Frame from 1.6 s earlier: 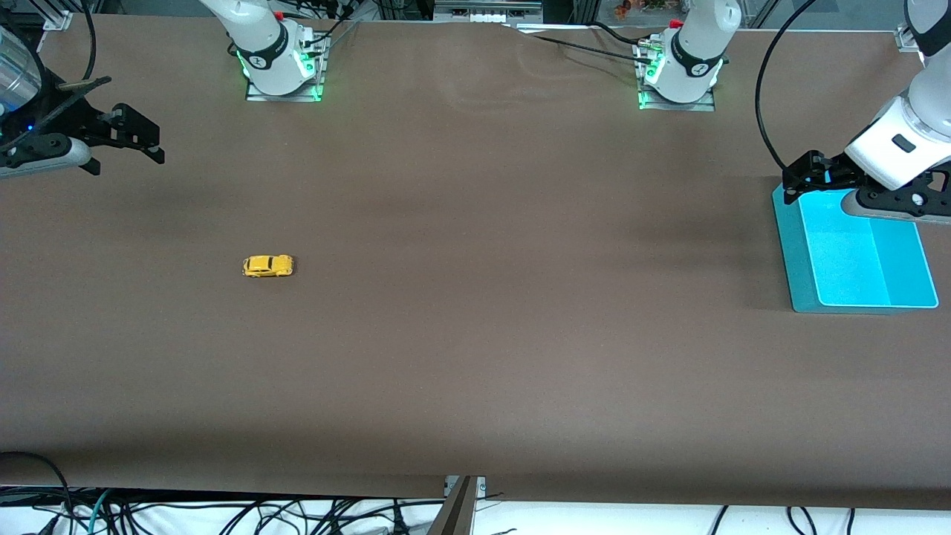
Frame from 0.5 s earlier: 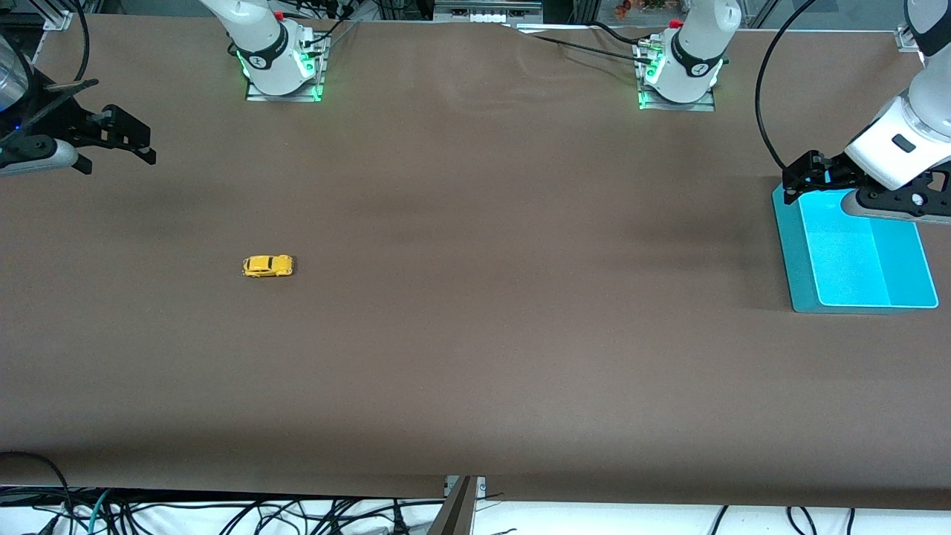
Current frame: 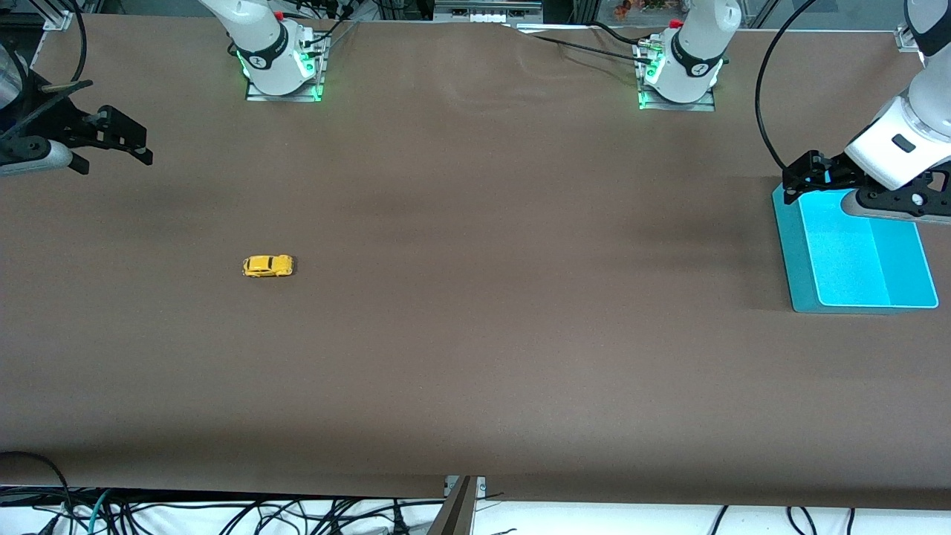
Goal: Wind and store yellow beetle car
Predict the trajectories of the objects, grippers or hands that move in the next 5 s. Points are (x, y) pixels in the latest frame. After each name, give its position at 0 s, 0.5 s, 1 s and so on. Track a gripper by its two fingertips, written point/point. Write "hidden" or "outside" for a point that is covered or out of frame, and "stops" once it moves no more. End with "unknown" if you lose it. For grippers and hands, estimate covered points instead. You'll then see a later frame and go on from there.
robot's right gripper: (89, 169)/(147, 160) (92, 172)/(150, 163) (94, 173)/(151, 164) (94, 173)/(151, 165) (94, 173)/(151, 165) (94, 174)/(151, 165) (111, 183)/(166, 174) (172, 230)/(216, 209) (217, 260)/(245, 226) (240, 279)/(254, 242) (251, 287)/(262, 252)

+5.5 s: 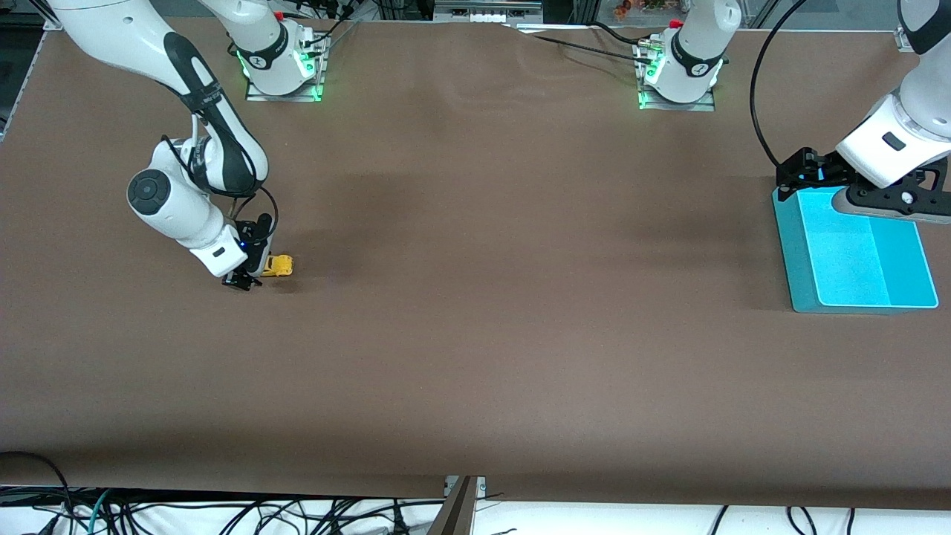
yellow toy beetle car: (269, 266) (271, 267) (273, 267) (273, 266) (260, 267) (240, 267) (220, 267) (206, 266) (237, 265) (351, 277) (542, 298)
robot's right gripper: (257, 284)/(265, 255) (260, 279)/(267, 256) (269, 276)/(273, 259) (271, 276)/(273, 259) (256, 277)/(259, 260) (237, 277)/(240, 260) (207, 276)/(210, 259) (196, 275)/(199, 259) (206, 275)/(209, 246) (196, 294)/(198, 256) (159, 275)/(171, 232)

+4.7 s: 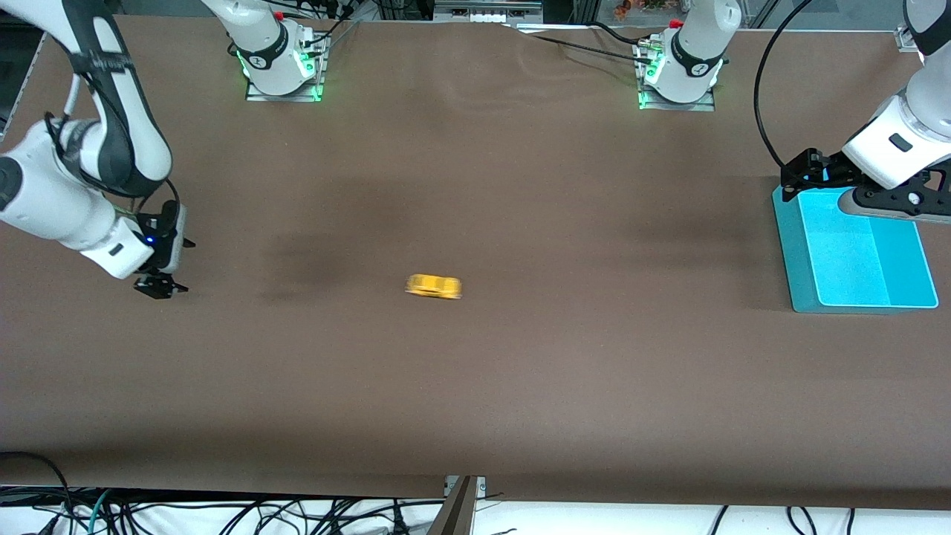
yellow toy beetle car: (434, 287) (633, 307) (774, 321) (849, 328) (869, 330) stops
robot's right gripper: (183, 289)/(189, 248) (159, 273)/(173, 230) (162, 270)/(184, 227) (137, 254)/(171, 213) (125, 241)/(169, 206) (129, 197)/(181, 174) (103, 180)/(161, 163) stops

